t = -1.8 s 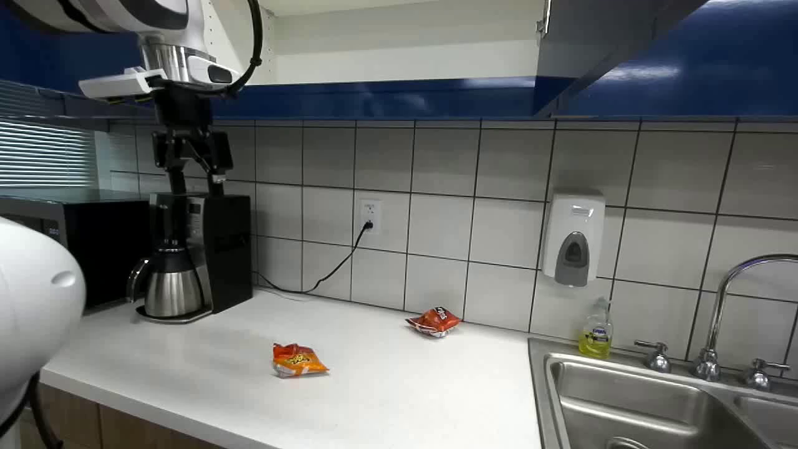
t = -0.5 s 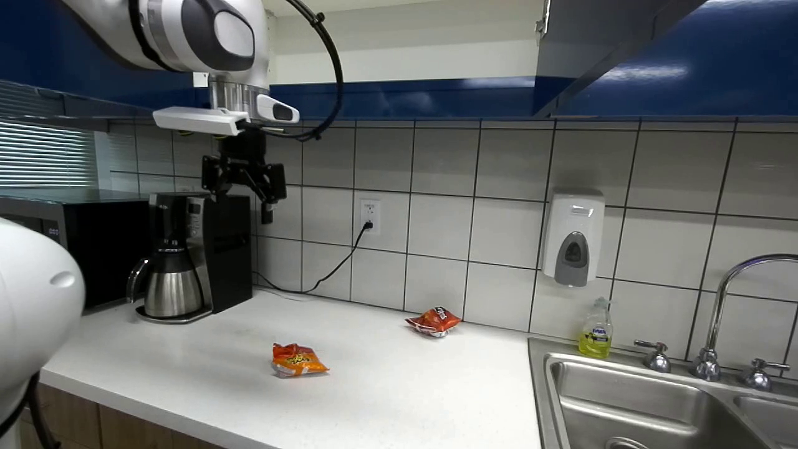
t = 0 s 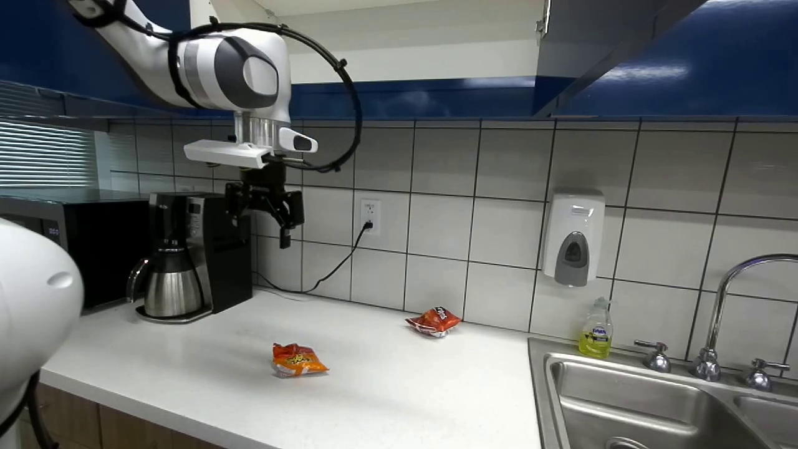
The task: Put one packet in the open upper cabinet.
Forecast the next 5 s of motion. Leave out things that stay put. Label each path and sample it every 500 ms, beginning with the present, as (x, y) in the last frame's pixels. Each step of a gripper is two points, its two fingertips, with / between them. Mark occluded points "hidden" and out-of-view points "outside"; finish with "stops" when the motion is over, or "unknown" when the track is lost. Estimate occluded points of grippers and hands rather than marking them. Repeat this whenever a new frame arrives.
gripper: (286, 247)/(245, 240) (296, 275)/(258, 269) (301, 313)/(264, 306) (313, 334)/(277, 327) (320, 340)/(286, 333) (321, 342)/(286, 335) (313, 345)/(276, 340) (313, 347)/(274, 343) (317, 347)/(278, 344) (320, 348)/(281, 347) (321, 350)/(283, 349)

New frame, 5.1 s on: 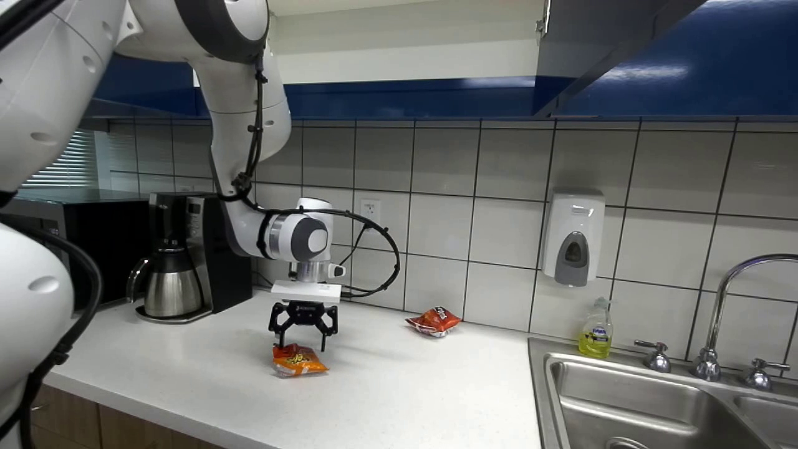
orange Cheetos packet: (298, 360) (298, 360) (298, 362) (298, 362) (301, 363) (302, 360) (302, 359) (298, 345) (286, 332) (272, 321) (262, 284)
gripper: (321, 350)/(283, 350) (321, 350)/(283, 352) (323, 351)/(285, 354) (324, 352)/(285, 355) (314, 359)/(293, 360) (305, 357)/(304, 357) (305, 356)/(305, 356) (303, 343)/(303, 343) (288, 333)/(288, 333) (273, 325)/(273, 325) (264, 286)/(264, 286)

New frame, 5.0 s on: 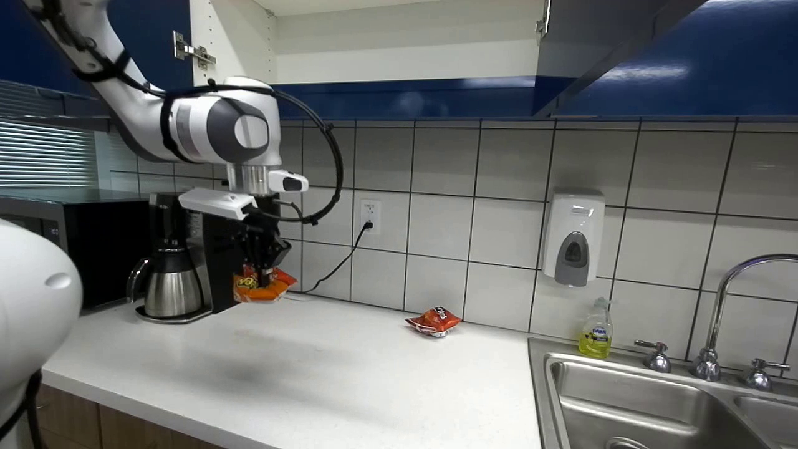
orange Cheetos packet: (262, 284) (248, 199) (247, 106) (260, 43) (282, 19) (314, 26) (337, 45) (342, 58) (344, 71) (341, 75) (337, 77)
gripper: (264, 286)/(264, 286) (251, 203)/(250, 203) (248, 105)/(248, 105) (262, 38)/(261, 38) (283, 14)/(283, 14) (318, 27)/(318, 27) (340, 45)/(340, 45) (347, 60)/(347, 60) (345, 72)/(344, 72) (346, 77)/(345, 77) (352, 74)/(337, 73)

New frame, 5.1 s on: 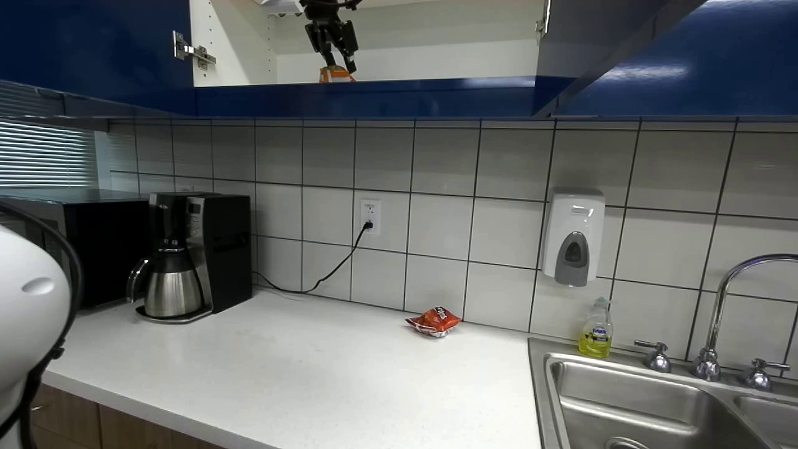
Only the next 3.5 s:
gripper: (353, 72)/(335, 71) (354, 62)/(330, 61) (343, 49)/(317, 49) (325, 40)/(294, 43) (297, 46)/(261, 51) (268, 95)/(228, 97) (251, 152)/(209, 152) unknown

